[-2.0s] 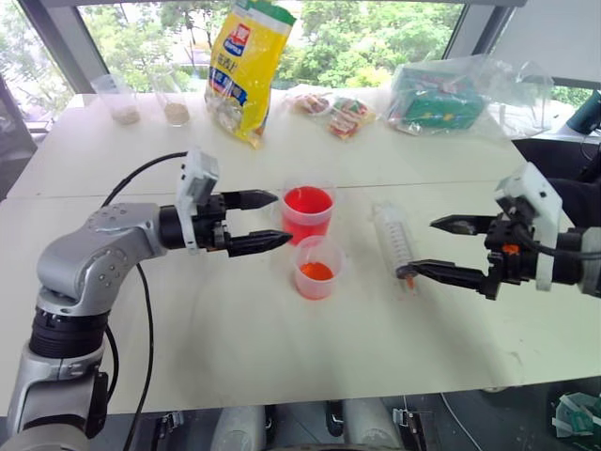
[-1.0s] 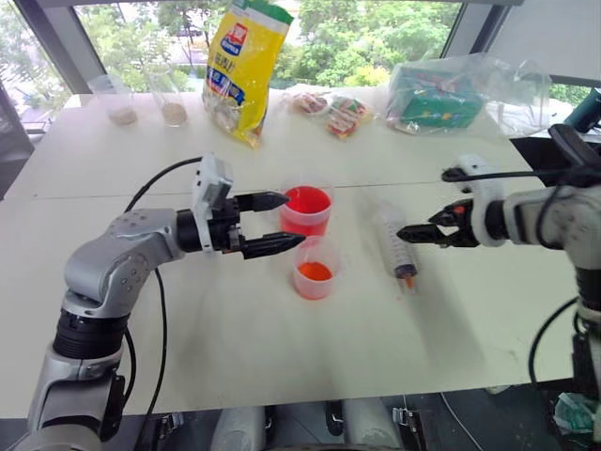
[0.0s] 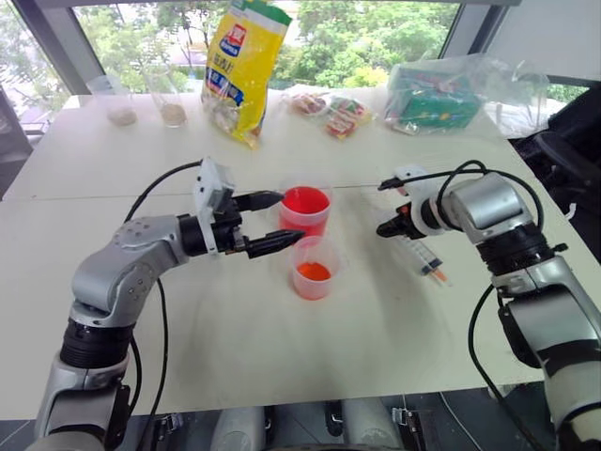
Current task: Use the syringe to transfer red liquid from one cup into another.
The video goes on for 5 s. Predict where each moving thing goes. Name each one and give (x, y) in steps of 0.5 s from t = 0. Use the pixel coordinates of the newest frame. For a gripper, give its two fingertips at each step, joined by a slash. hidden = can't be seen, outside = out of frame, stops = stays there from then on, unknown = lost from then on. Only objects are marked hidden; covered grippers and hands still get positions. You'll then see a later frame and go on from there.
clear plastic syringe: (406, 242) (400, 188) (357, 139) (331, 180) (331, 133) (322, 153) (317, 166) stops
left gripper: (285, 195)/(305, 233) (285, 168)/(302, 206) (284, 137)/(298, 175) (286, 122)/(300, 160) (282, 117)/(295, 155) (284, 103)/(300, 139) (301, 96)/(318, 132) (312, 116)/(324, 150) (320, 123)/(331, 144) (323, 123)/(329, 132) (324, 120)/(329, 126)
right gripper: (376, 231)/(396, 217) (370, 171)/(400, 158) (329, 120)/(379, 101) (310, 160)/(349, 148) (310, 110)/(351, 98) (302, 131)/(338, 122) (297, 148)/(330, 139) stops

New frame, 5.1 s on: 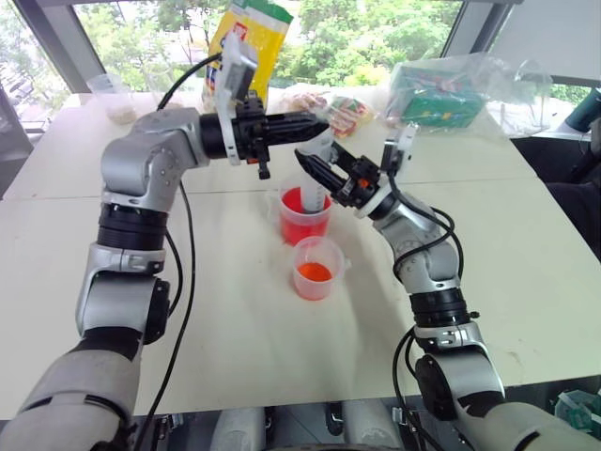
clear plastic syringe: (316, 166) (317, 164) (317, 162) (317, 162) (316, 162) (325, 149) (334, 136) (316, 197) (313, 205) stops
left gripper: (324, 119)/(330, 125) (325, 112)/(331, 118) (326, 107)/(332, 114) (325, 104)/(332, 112) (324, 101)/(333, 118) (292, 93)/(308, 119) (259, 85)/(282, 119) (276, 110)/(287, 148) (301, 107)/(312, 145) (317, 121)/(323, 141) (319, 135)/(323, 143)
right gripper: (294, 149)/(328, 138) (295, 150)/(329, 139) (295, 151)/(329, 140) (295, 152)/(329, 141) (293, 153)/(327, 142) (302, 138)/(341, 127) (311, 122)/(355, 113) (295, 194)/(330, 176) (291, 202)/(326, 183) stops

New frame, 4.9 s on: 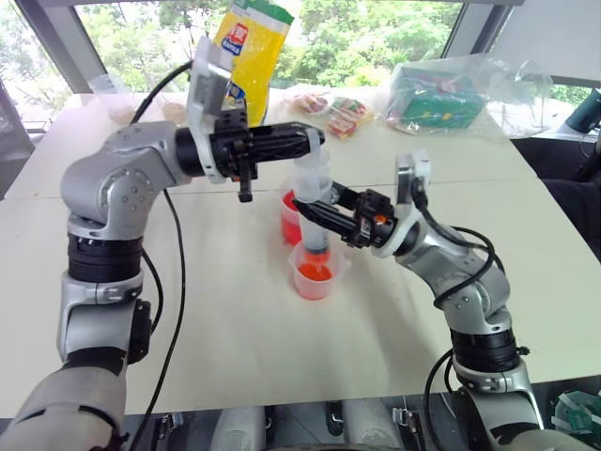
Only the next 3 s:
clear plastic syringe: (314, 204) (311, 210) (310, 210) (316, 198) (388, 139) (418, 239) (411, 253)
left gripper: (320, 132)/(325, 139) (315, 146)/(319, 153) (314, 147)/(317, 154) (287, 124)/(299, 158) (253, 125)/(269, 159) (266, 170)/(279, 207) (269, 190)/(283, 231)
right gripper: (292, 200)/(326, 180) (289, 198)/(322, 179) (287, 195)/(321, 177) (293, 178)/(330, 164) (370, 112)/(402, 106) (395, 219)/(418, 213) (389, 245)/(421, 234)

